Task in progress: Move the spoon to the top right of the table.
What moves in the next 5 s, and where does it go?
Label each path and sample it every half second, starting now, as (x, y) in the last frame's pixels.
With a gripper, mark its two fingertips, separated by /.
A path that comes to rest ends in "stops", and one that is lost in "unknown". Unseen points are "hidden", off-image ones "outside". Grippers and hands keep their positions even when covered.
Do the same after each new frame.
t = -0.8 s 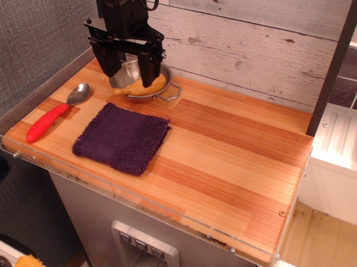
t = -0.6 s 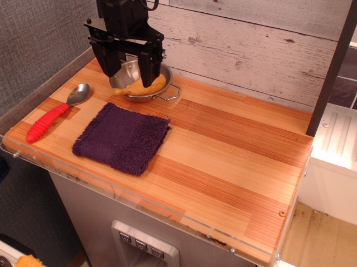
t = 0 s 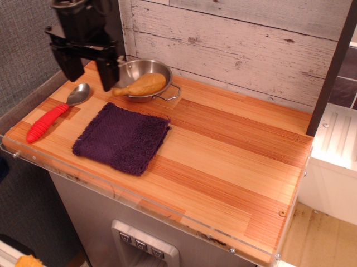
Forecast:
red-handled spoon: (57, 112) (57, 112) (57, 112) (57, 112) (60, 112) (62, 117) (69, 84) (144, 79) (213, 105) (244, 121) (253, 127)
black robot gripper: (74, 81)/(108, 91) (34, 97)/(68, 108) (30, 120)/(64, 129) (24, 129)/(59, 138) (31, 130)/(58, 137) (34, 134)/(55, 140) (42, 102)/(67, 107) (119, 95)/(145, 102) (188, 123)/(213, 130) (221, 140)/(245, 147) (226, 144)/(256, 152)

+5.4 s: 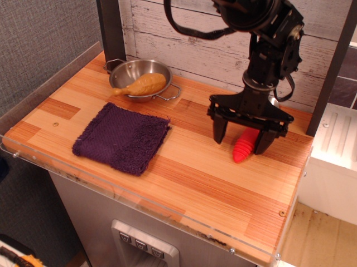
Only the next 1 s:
black robot gripper: (218, 143)/(258, 154) (168, 97)/(209, 110) (126, 101)/(166, 112)

